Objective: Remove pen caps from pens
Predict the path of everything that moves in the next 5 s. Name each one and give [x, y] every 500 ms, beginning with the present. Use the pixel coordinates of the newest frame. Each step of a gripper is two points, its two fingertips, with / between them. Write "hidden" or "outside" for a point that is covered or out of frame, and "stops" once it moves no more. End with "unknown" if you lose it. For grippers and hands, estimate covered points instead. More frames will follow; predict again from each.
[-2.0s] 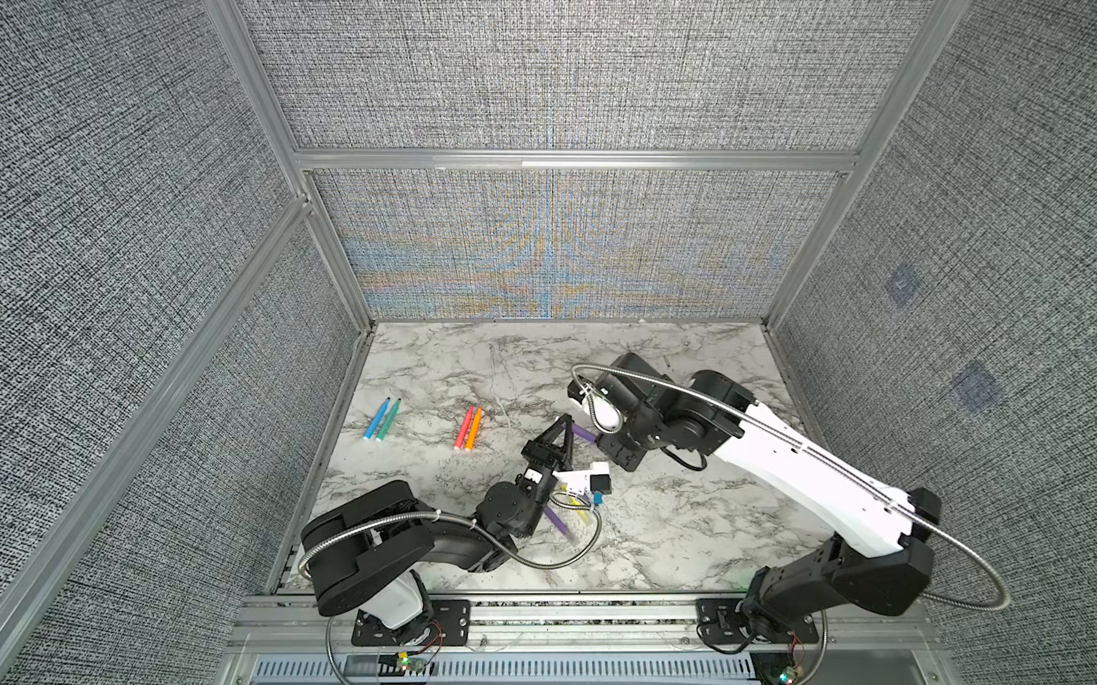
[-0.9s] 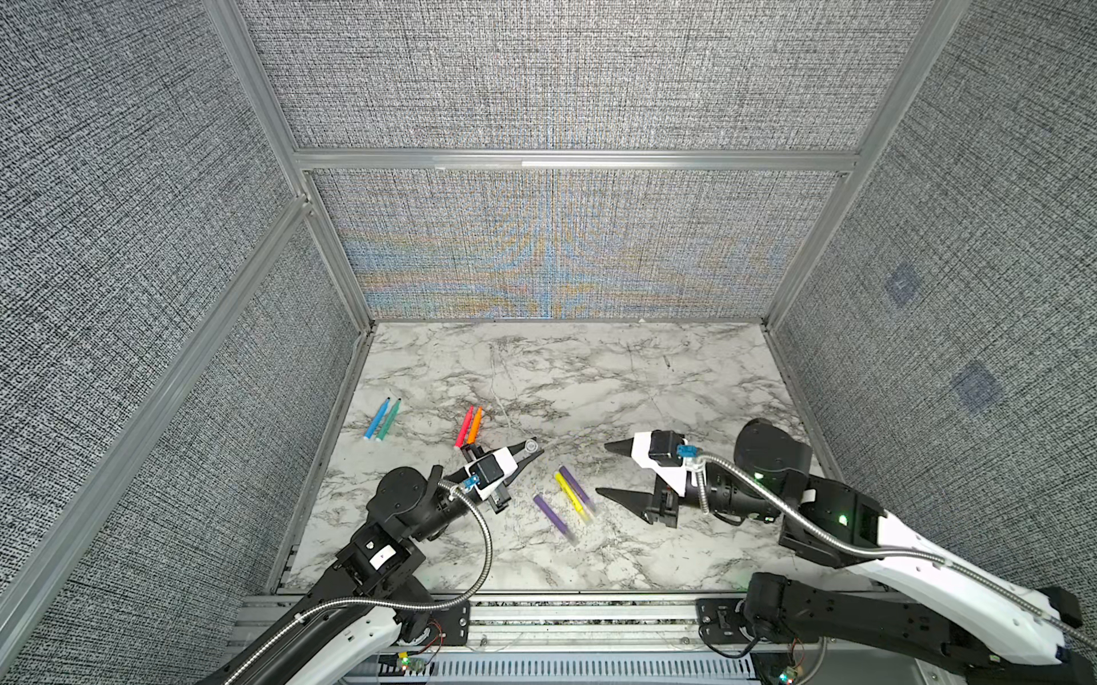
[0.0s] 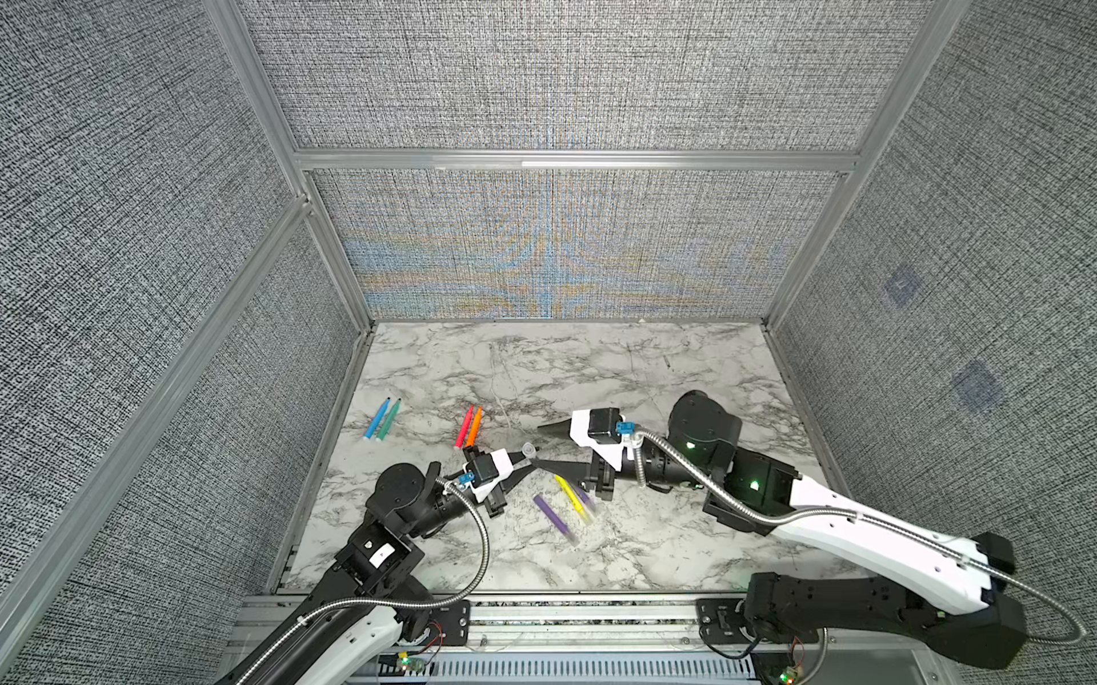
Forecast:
purple pen: [530, 454] hidden hidden [550, 435] [495, 370] hidden hidden hidden hidden hidden hidden
clear pen cap: [528, 449] hidden hidden [554, 392] [595, 363] hidden hidden hidden hidden hidden hidden
left gripper: [531, 452]/[542, 461] [535, 450]/[547, 459] [538, 442]/[550, 449] [548, 437]/[559, 447] [490, 380]/[499, 387] [444, 399]/[452, 403] [417, 408]/[425, 411] [411, 408]/[421, 411] [410, 408]/[433, 413] [418, 410]/[458, 421] [426, 408]/[466, 417]
right gripper: [537, 428]/[531, 462] [524, 433]/[521, 450] [528, 420]/[524, 435] [547, 382]/[542, 401] [596, 354]/[586, 368] [636, 402]/[629, 411] [651, 426]/[646, 433] [651, 426]/[646, 433] [647, 426]/[642, 432] [637, 423]/[631, 429] [633, 423]/[626, 432]

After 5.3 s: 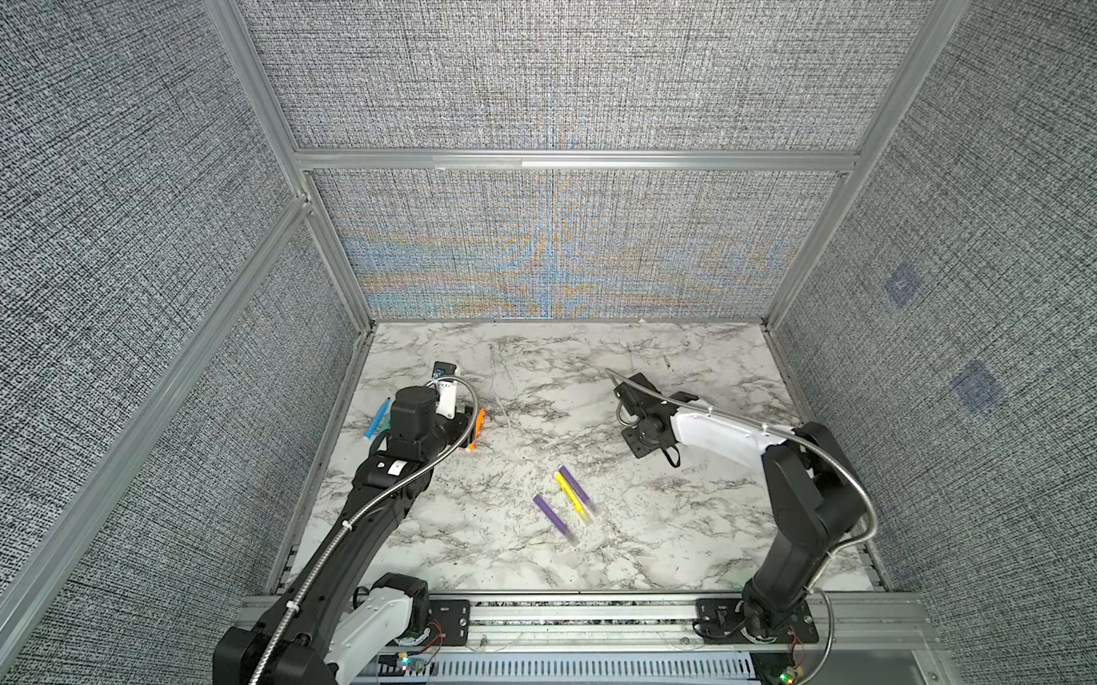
purple pen: [576, 486] [576, 486] [575, 485] [575, 483] [578, 477] [599, 454] [587, 440] [582, 444] [582, 455] stops
left gripper: [430, 406]/[471, 414] [430, 406]/[471, 414] [431, 406]/[473, 414] [433, 406]/[474, 414] [442, 407]/[482, 418] [484, 416]/[517, 435] [530, 431]/[548, 454] [553, 436]/[564, 450] [561, 432]/[568, 437] stops
right gripper: [631, 423]/[622, 433] [609, 440]/[602, 452] [600, 456]/[594, 467] [591, 472]/[586, 481] [589, 481]/[584, 489] [612, 464]/[607, 471] [603, 453]/[597, 460] [597, 456]/[590, 463] [598, 465]/[591, 472] stops

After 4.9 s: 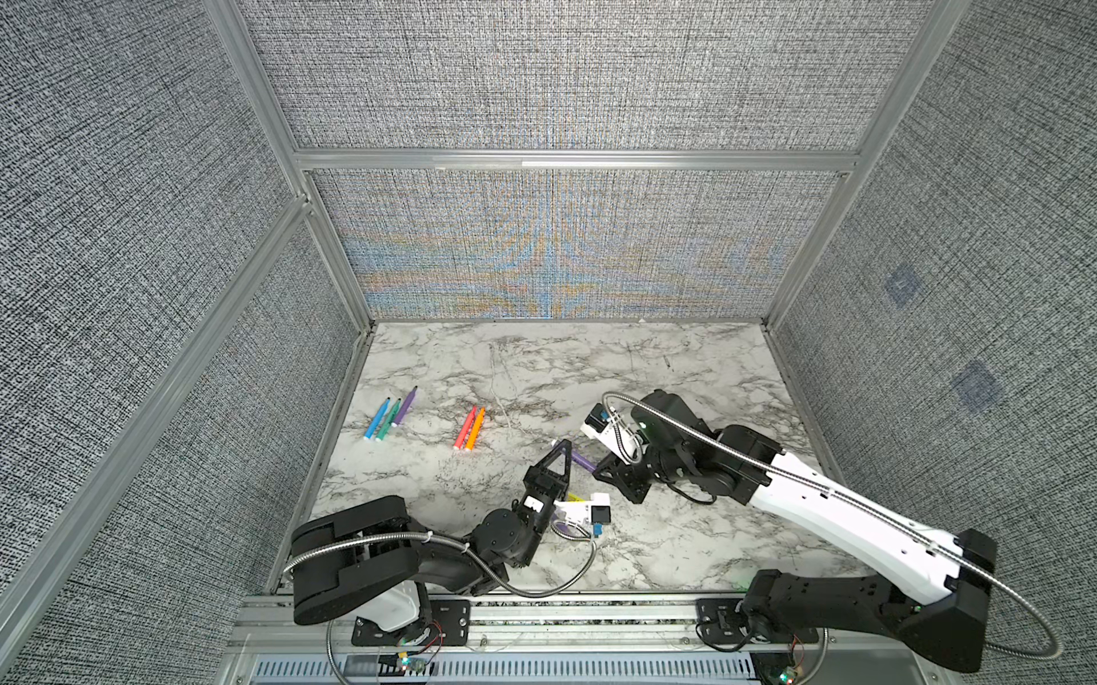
purple pen: [581, 461] [577, 450] [563, 450] [541, 469] [546, 469] [546, 465] [550, 459] [554, 454] hidden hidden hidden
clear pen cap: hidden hidden [575, 455] [545, 465] [546, 461] [547, 454] [557, 436] [567, 418] hidden hidden hidden
left gripper: [564, 440]/[569, 442] [561, 432]/[566, 438] [554, 435]/[560, 444] [548, 462]/[557, 474] [548, 467]/[557, 478] [547, 465]/[558, 476] [551, 458]/[561, 469] [554, 452]/[564, 462] [491, 425]/[500, 431] [440, 417]/[449, 421] [428, 424]/[437, 426]
right gripper: [598, 468]/[591, 474] [620, 441]/[610, 454] [634, 424]/[622, 444] [585, 453]/[578, 478] [556, 445]/[551, 472] [545, 439]/[541, 465] [553, 424]/[547, 447] [560, 409]/[554, 428] [604, 399]/[599, 409] [628, 429]/[623, 435] [633, 446]/[628, 452]

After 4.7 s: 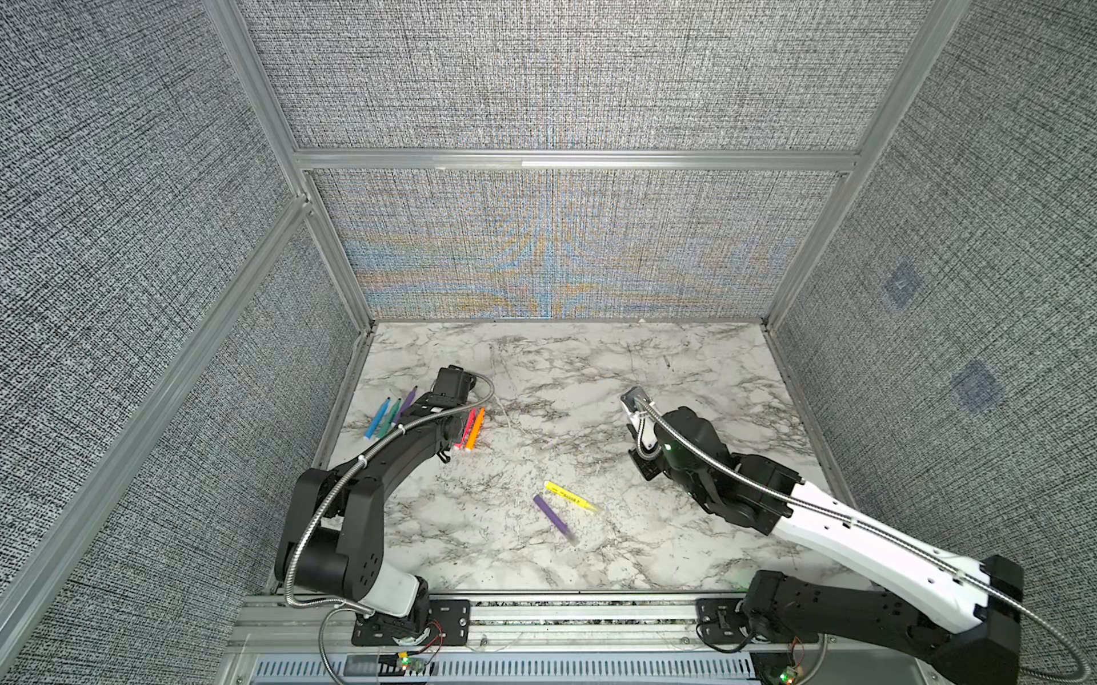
yellow pen: [571, 497] [571, 497] [571, 497] [571, 497] [571, 497] [571, 497] [571, 497] [571, 491] [573, 474] [583, 426] [583, 427]
left gripper: [432, 421]/[441, 425] [425, 426]/[435, 426] [427, 418]/[454, 422] [439, 413]/[475, 417] [449, 411]/[485, 414] [448, 408]/[485, 413] [446, 410]/[482, 415] [446, 411]/[483, 415] [452, 412]/[489, 418] [490, 418]/[519, 437] [536, 430]/[550, 448]
right gripper: [633, 445]/[627, 452] [634, 447]/[629, 452] [626, 440]/[621, 446] [621, 439]/[614, 447] [620, 440]/[612, 449] [593, 463]/[585, 476] [582, 491]/[575, 503] [582, 493]/[576, 503] [586, 480]/[581, 488] [599, 440]/[593, 447] [600, 441]/[595, 448]

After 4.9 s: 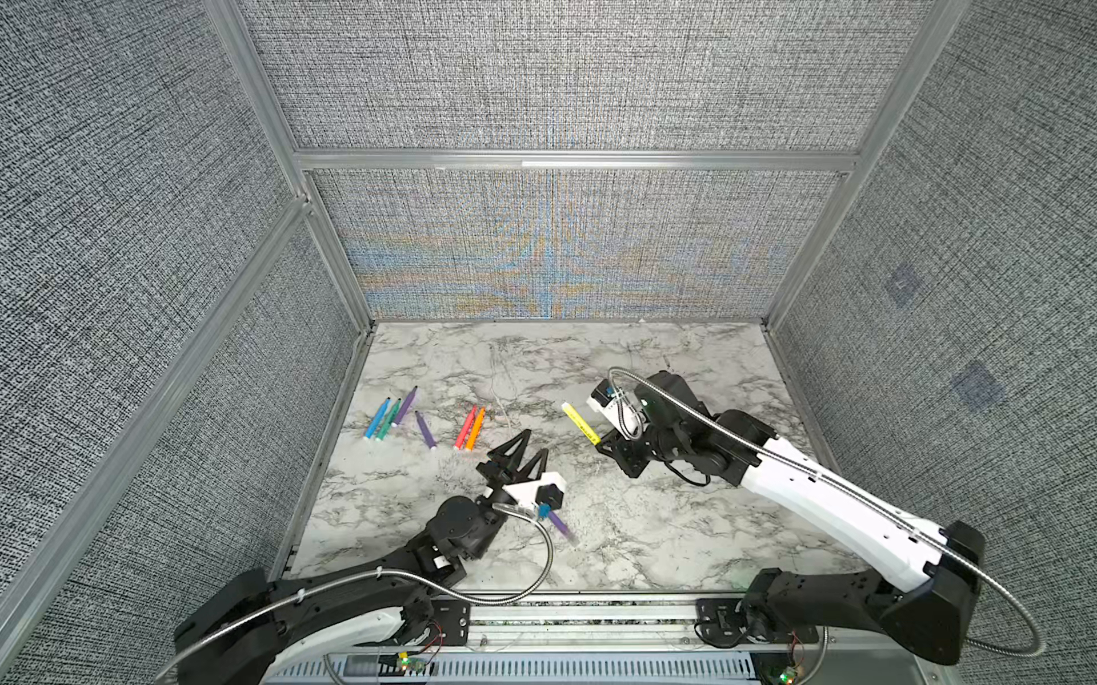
yellow pen: [583, 426] [583, 432] [576, 449] [578, 454] [581, 454] [563, 457] [545, 460] [535, 462] [535, 462] hidden hidden
clear pen cap: hidden hidden hidden hidden [607, 469] [578, 464] [549, 459] [531, 456] [531, 457] hidden hidden
left gripper: [528, 430]/[545, 450] [566, 432]/[571, 437] [567, 430]/[573, 435] [569, 433]/[574, 437] [566, 432]/[571, 435] [557, 442]/[564, 449] [548, 453]/[558, 463] [542, 460]/[552, 472] [539, 461]/[550, 474] [530, 451]/[541, 463] [510, 427]/[521, 435]
right gripper: [600, 440]/[595, 447] [602, 447]/[596, 454] [596, 461]/[591, 468] [600, 462]/[593, 469] [648, 430]/[631, 450] [610, 437]/[597, 465] [573, 444]/[562, 479] [543, 447]/[537, 482] [530, 445]/[527, 468] [548, 434]/[543, 448] [604, 405]/[594, 417]

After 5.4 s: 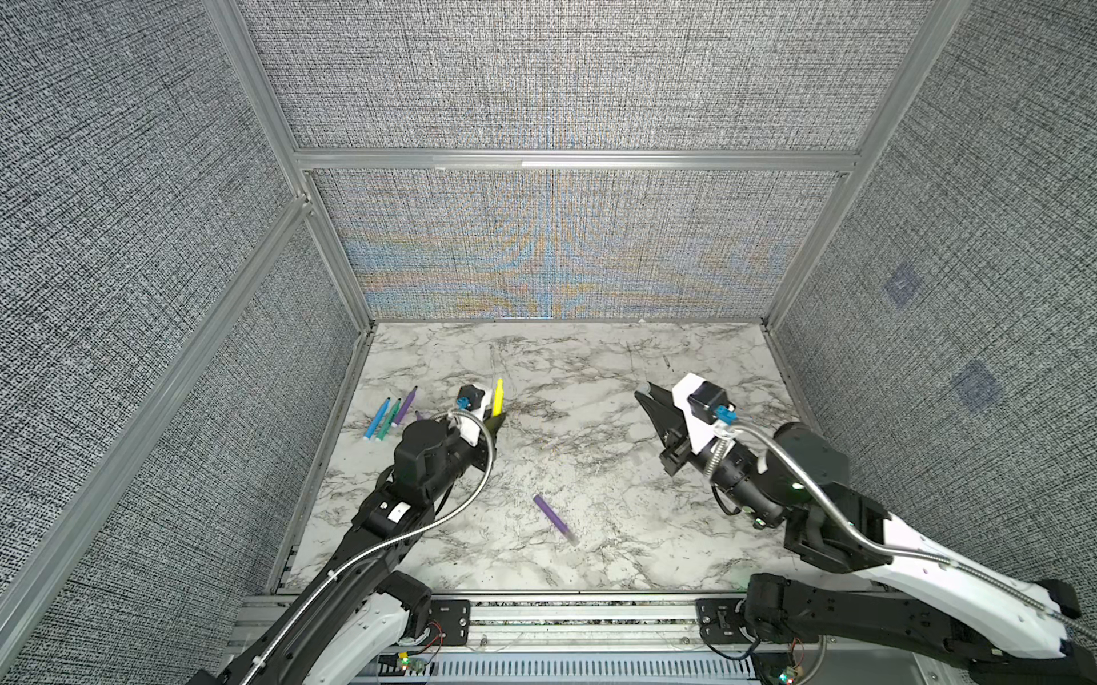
yellow pen: [497, 401] hidden hidden hidden hidden [449, 426] hidden hidden hidden hidden hidden
left gripper: [494, 408]/[506, 413] [446, 404]/[454, 408] [446, 417]/[455, 420] [446, 423]/[456, 426] [440, 420]/[462, 424] [434, 416]/[468, 421] [451, 401]/[497, 407] stops
right gripper: [648, 382]/[634, 392] [644, 423]/[639, 428] [646, 425]/[641, 430] [646, 425]/[641, 430] [645, 434]/[639, 440] [643, 444]/[638, 450] [630, 422]/[624, 428] [633, 401]/[626, 408] [619, 419]/[612, 429] [606, 436]/[598, 450] [598, 447]/[590, 462]

